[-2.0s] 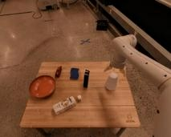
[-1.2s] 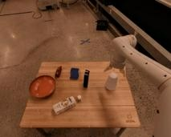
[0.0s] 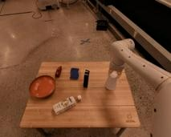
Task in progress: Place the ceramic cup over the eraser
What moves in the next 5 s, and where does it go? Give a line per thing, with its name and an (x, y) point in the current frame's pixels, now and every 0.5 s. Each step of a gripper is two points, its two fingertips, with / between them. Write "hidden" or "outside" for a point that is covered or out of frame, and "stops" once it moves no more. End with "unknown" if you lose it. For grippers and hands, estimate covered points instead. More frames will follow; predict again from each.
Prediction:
robot's right gripper: (116, 77)/(106, 75) (116, 76)/(106, 74) (117, 77)/(105, 75) (122, 70)/(104, 67) (121, 70)/(103, 68) (117, 76)/(101, 75) (115, 78)/(104, 77) (111, 77)/(109, 77) (114, 78)/(106, 77) stops

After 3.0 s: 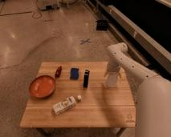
white ceramic cup: (112, 79) (111, 79) (111, 80) (110, 80) (109, 80) (108, 81) (108, 81) (107, 81) (106, 82) (105, 82) (105, 82)
robot's right gripper: (115, 78)/(104, 77) (111, 77)/(109, 77) (114, 78)/(106, 77) (114, 77)/(106, 77) (114, 77)/(106, 77) (112, 76)/(104, 77) (111, 75)/(103, 75) (111, 76)/(102, 77) (110, 76)/(102, 77) (109, 79)/(100, 80) (107, 78)/(98, 80)

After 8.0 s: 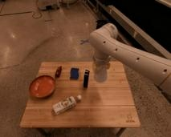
white ceramic cup: (101, 74) (95, 77) (94, 75) (94, 71) (90, 62) (87, 66) (86, 69) (86, 72) (85, 76) (85, 76) (86, 77)
robot's right gripper: (102, 70)/(94, 73) (96, 72)/(87, 76) (97, 72)/(89, 75) (92, 67)/(90, 67) (89, 58)/(87, 59) (85, 63)/(83, 64) (84, 66)/(82, 67) (84, 69)/(83, 70) (84, 73)/(82, 74) (87, 70)/(78, 75) (88, 72)/(80, 77)

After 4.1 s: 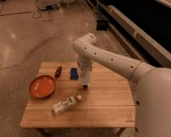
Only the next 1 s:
robot's right gripper: (84, 74)/(82, 75) (87, 70)/(78, 75) (89, 73)/(81, 78)

